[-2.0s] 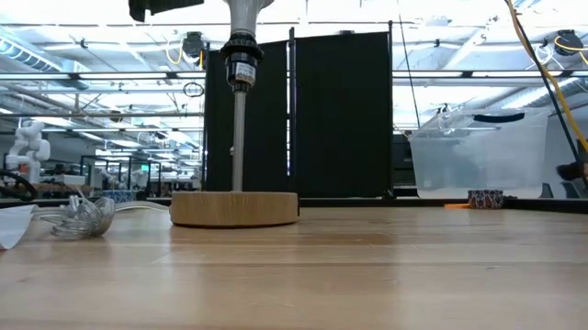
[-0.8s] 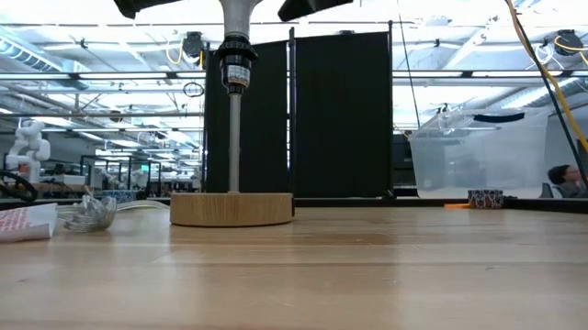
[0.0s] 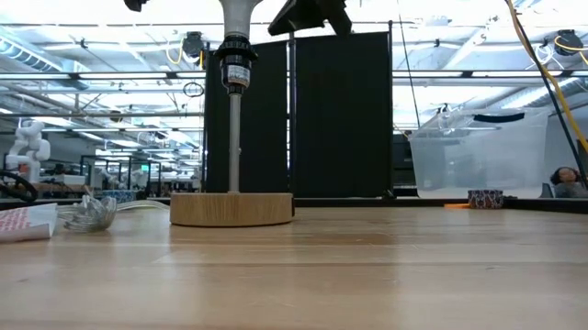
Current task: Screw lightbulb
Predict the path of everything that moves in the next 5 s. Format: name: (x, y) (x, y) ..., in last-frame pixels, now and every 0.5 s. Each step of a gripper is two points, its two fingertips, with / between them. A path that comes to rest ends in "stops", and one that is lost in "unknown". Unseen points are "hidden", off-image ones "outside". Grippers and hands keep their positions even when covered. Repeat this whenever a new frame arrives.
robot's left gripper: outside outside (207, 14)/outside (211, 31)/(220, 17) outside outside outside (202, 21)/(211, 7) outside outside outside
robot's right gripper: (270, 32)/(270, 32) (269, 20)/(269, 20) (270, 5)/(270, 5) outside (279, 5)/(279, 5) outside outside outside outside outside outside

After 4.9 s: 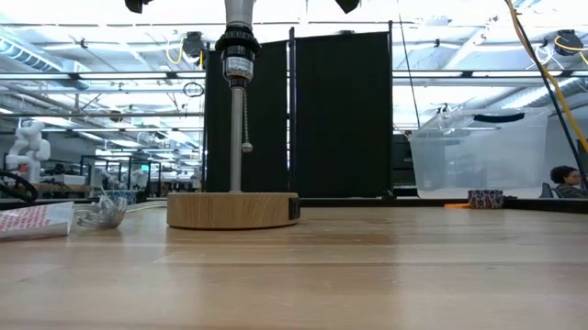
lamp with round wooden base: (235, 143) (233, 143) (233, 143) (233, 143) (233, 143) (228, 143) (220, 143) stops
white lightbulb: (239, 6) (237, 6) (236, 6) (236, 6) (236, 6) (232, 5) (226, 5) stops
bundled power cord with tag: (91, 214) (95, 214) (95, 214) (95, 214) (95, 214) (98, 212) stops
robot's left gripper: outside (200, 7)/outside (199, 14)/outside outside outside (201, 4)/outside (200, 32)/(209, 18) outside outside outside (173, 39)/(174, 24)
robot's right gripper: outside outside outside outside outside outside outside outside (294, 29)/(294, 29) outside (372, 9)/(372, 9)

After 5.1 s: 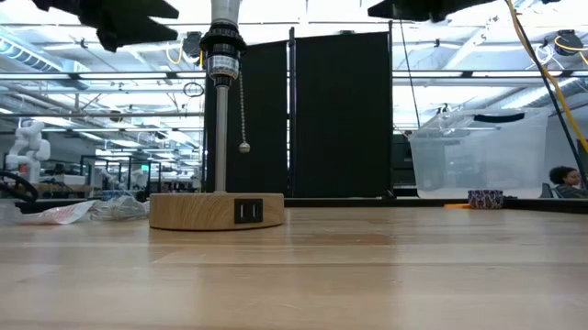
lamp with round wooden base: (220, 143) (220, 143) (228, 143) (229, 143) (232, 146) (265, 148) (278, 149) (286, 149) stops
white lightbulb: (226, 5) (226, 5) (233, 5) (234, 5) (237, 9) (267, 13) (279, 14) (286, 14) stops
bundled power cord with tag: (102, 210) (102, 210) (103, 210) (103, 210) (103, 210) (138, 208) (151, 208) (157, 207) stops
robot's left gripper: (177, 41)/(178, 22) (196, 97)/(198, 82) (226, 132)/(229, 121) (241, 146)/(246, 135) (250, 142)/(251, 140) (278, 148)/(280, 147) (300, 154)/(302, 153) (300, 150)/(308, 144) (272, 125)/(282, 115) (236, 47)/(242, 37) outside
robot's right gripper: (365, 14)/(365, 14) (347, 14)/(347, 14) (350, 10)/(350, 10) (350, 13)/(350, 13) (350, 14)/(350, 14) (350, 14)/(350, 14) (338, 26)/(339, 26) (334, 31)/(336, 34) (335, 35)/(336, 38) (332, 13)/(334, 15) outside

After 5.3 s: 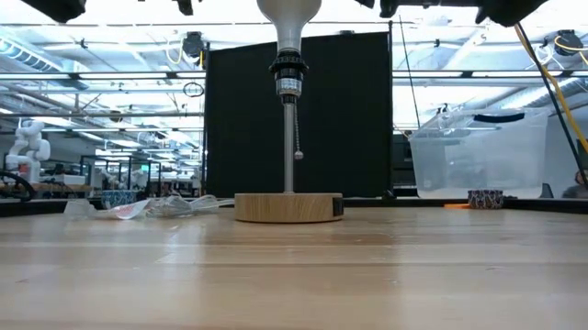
bundled power cord with tag: (160, 207) (160, 207) (160, 207) (160, 207) (160, 207) (160, 207) (178, 206) (181, 206) (181, 206) (196, 205) (200, 205)
robot's left gripper: outside outside (257, 9)/(257, 9) (254, 20)/(254, 20) outside outside (252, 18)/(252, 18) (242, 8)/(242, 8) outside (252, 13)/(252, 13) (244, 3)/(244, 3)
robot's right gripper: outside outside outside (318, 3)/(318, 3) (321, 16)/(321, 16) (318, 6)/(318, 6) outside (322, 18)/(322, 18) (318, 5)/(318, 5) outside (322, 20)/(322, 20)

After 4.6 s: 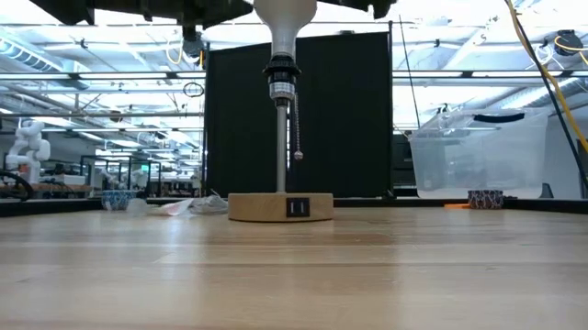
bundled power cord with tag: (198, 205) (200, 205) (200, 205) (201, 205) (205, 205) (210, 205) (215, 205) stops
robot's left gripper: (252, 17)/(252, 17) outside outside (254, 2)/(254, 2) (250, 28)/(250, 28) (248, 93)/(250, 92) (268, 127)/(278, 123) (276, 126)/(285, 120) (275, 116)/(281, 112) (243, 59)/(248, 51) outside
robot's right gripper: outside (322, 23)/(322, 23) (318, 10)/(318, 10) (315, 5)/(315, 5) (314, 0)/(314, 0) (311, 31)/(311, 31) (291, 48)/(298, 54) (279, 32)/(286, 43) (280, 40)/(287, 50) (293, 36)/(298, 44) (315, 21)/(318, 23)

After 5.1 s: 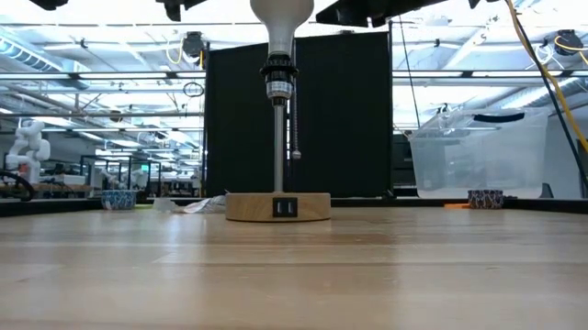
bundled power cord with tag: (215, 205) (215, 205) (218, 205) (224, 205) (226, 205) (226, 205) (226, 205) (226, 205) (248, 205) (284, 204) (299, 204)
robot's left gripper: outside outside (248, 8)/(249, 5) (248, 22)/(249, 20) outside (248, 3)/(248, 1) (245, 31)/(247, 29) outside (251, 3)/(252, 1) (247, 26)/(248, 24) (246, 42)/(248, 40)
robot's right gripper: (316, 18)/(319, 20) (316, 7)/(316, 7) (314, 5)/(314, 5) (312, 2)/(312, 2) (317, 15)/(317, 15) (314, 5)/(314, 5) outside (317, 15)/(317, 15) (305, 21)/(305, 21) (302, 7)/(303, 7) (307, 22)/(307, 22)

